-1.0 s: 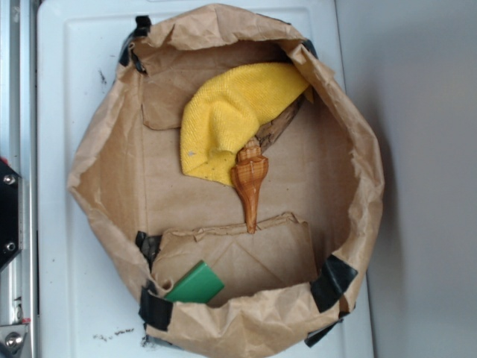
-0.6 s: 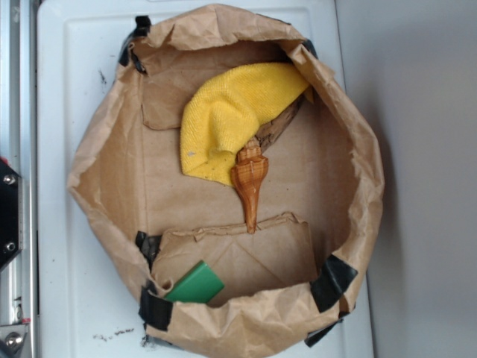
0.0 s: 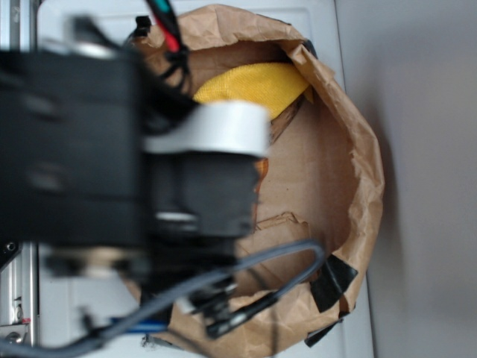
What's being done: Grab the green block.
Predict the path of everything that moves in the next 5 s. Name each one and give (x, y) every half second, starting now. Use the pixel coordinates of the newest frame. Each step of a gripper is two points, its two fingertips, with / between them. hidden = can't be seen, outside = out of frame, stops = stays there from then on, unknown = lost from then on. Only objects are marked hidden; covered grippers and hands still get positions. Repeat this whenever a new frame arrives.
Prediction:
gripper: (183, 168)/(190, 250) (235, 160)/(243, 241) (248, 159)/(260, 235) (222, 164)/(231, 234) (175, 201)/(175, 268) (178, 206)/(177, 272) (192, 229)/(189, 291) (209, 240)/(201, 297) (227, 242)/(212, 295) (232, 195)/(236, 252) (235, 164)/(242, 224)

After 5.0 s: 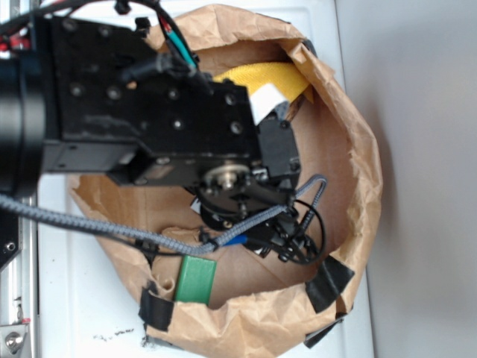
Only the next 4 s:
green block: (195, 284) (195, 284) (195, 284) hidden (195, 284) hidden hidden hidden (238, 245)
gripper: (235, 164)/(242, 224) (206, 183)/(220, 243) (171, 220)/(183, 283) (175, 229)/(186, 290) (194, 242)/(205, 302) (203, 267)/(208, 305) (210, 257)/(225, 287) (216, 239)/(245, 264) (220, 227)/(257, 250)

